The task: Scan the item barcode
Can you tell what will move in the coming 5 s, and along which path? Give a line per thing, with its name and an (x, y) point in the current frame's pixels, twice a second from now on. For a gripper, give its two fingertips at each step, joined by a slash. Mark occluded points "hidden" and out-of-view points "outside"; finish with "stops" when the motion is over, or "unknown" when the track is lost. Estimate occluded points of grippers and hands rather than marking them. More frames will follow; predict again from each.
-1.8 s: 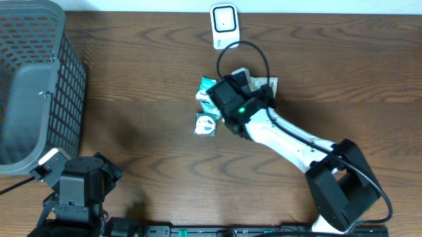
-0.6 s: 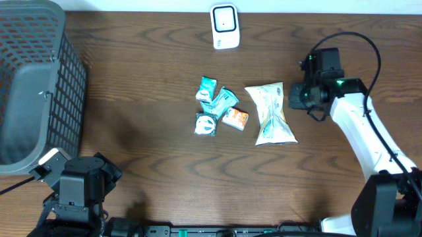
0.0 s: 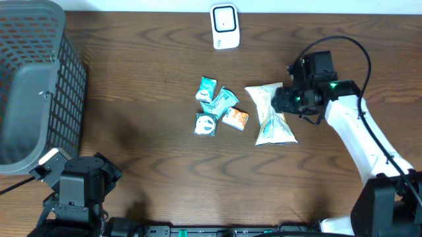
cream snack bag with blue edges: (272, 114) (272, 114) (274, 114) (276, 108) (279, 108) (292, 123) (298, 125) stops
robot's right gripper: (272, 102)/(290, 103) (250, 108)/(273, 104) (270, 113)/(276, 112) (275, 105)/(275, 105) (268, 109)/(269, 109) (297, 118)/(308, 128) (311, 102)/(325, 108) (284, 123)/(298, 123) (287, 120)/(305, 120) (289, 118)/(308, 118) (298, 118)/(305, 118)

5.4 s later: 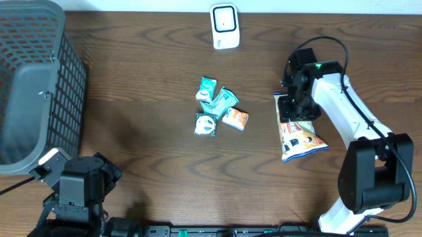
cream snack bag with blue edges: (298, 125) (298, 125) (300, 123) (279, 119) (268, 122) (267, 122) (267, 122) (267, 122) (271, 122) (275, 121) (274, 122)
robot's right gripper: (283, 120)/(298, 119) (284, 125)/(307, 124) (296, 124)/(296, 124) (272, 114)/(272, 114) (271, 122)/(284, 122) (273, 112)/(280, 112) (262, 108)/(276, 106) (267, 104)/(267, 104) (261, 111)/(261, 111) (287, 113)/(287, 113) (275, 133)/(275, 133)

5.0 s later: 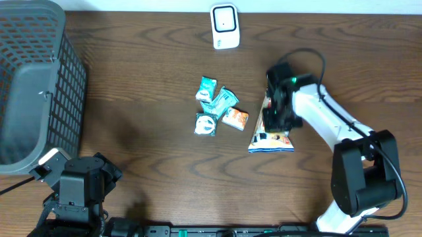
cream snack bag with blue edges: (274, 122) (274, 125) (274, 128) (277, 131) stops
robot's right gripper: (275, 133)/(275, 133) (289, 127)/(289, 127) (271, 132)/(271, 132) (283, 124)/(283, 124) (284, 120)/(287, 120) (279, 105)/(287, 105) (269, 143)/(285, 142) (279, 137)/(299, 136) (287, 126)/(291, 126) (294, 143)/(295, 143) (288, 124)/(322, 126)

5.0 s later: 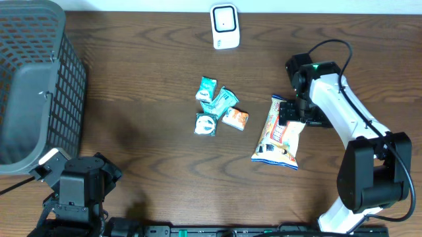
cream snack bag with blue edges: (280, 132) (280, 132) (277, 126) (276, 121) (277, 122) (280, 123) stops
robot's right gripper: (288, 124)/(322, 126) (280, 116)/(293, 117) (276, 118)/(289, 119) (267, 91)/(279, 93) (267, 138)/(280, 138) (270, 128)/(301, 129) (288, 114)/(319, 118) (294, 105)/(319, 111) (289, 117)/(313, 123) (284, 119)/(308, 124) (280, 117)/(304, 121)

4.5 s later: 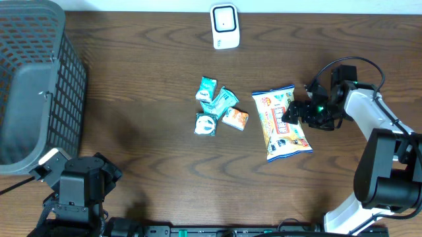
cream snack bag with blue edges: (280, 123) (280, 123) (275, 124) (276, 123) (290, 117) (309, 122) (315, 134) (315, 134) (315, 134) (314, 133) (310, 132)
robot's right gripper: (284, 119)/(308, 124) (280, 117)/(304, 121) (271, 121)/(280, 122) (274, 121)/(274, 121) (295, 112)/(295, 112) (312, 112)/(312, 112) (271, 122)/(276, 121) (278, 116)/(304, 113) (307, 93)/(340, 102) (316, 112)/(345, 125) (303, 136)/(314, 141)

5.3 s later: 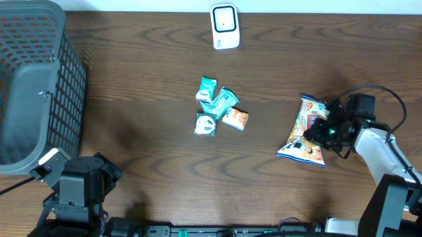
cream snack bag with blue edges: (308, 132) (298, 123) (294, 116) (297, 111) (297, 113) (296, 115) (298, 121) (308, 119) (316, 117) stops
robot's right gripper: (307, 134)/(307, 134) (297, 124)/(297, 124) (297, 123)/(297, 123) (304, 120)/(304, 120) (302, 117)/(302, 117) (269, 133)/(293, 119) (235, 116)/(264, 102) (281, 94)/(301, 93) (280, 96)/(305, 96) (306, 83)/(338, 89) (329, 85)/(359, 92)

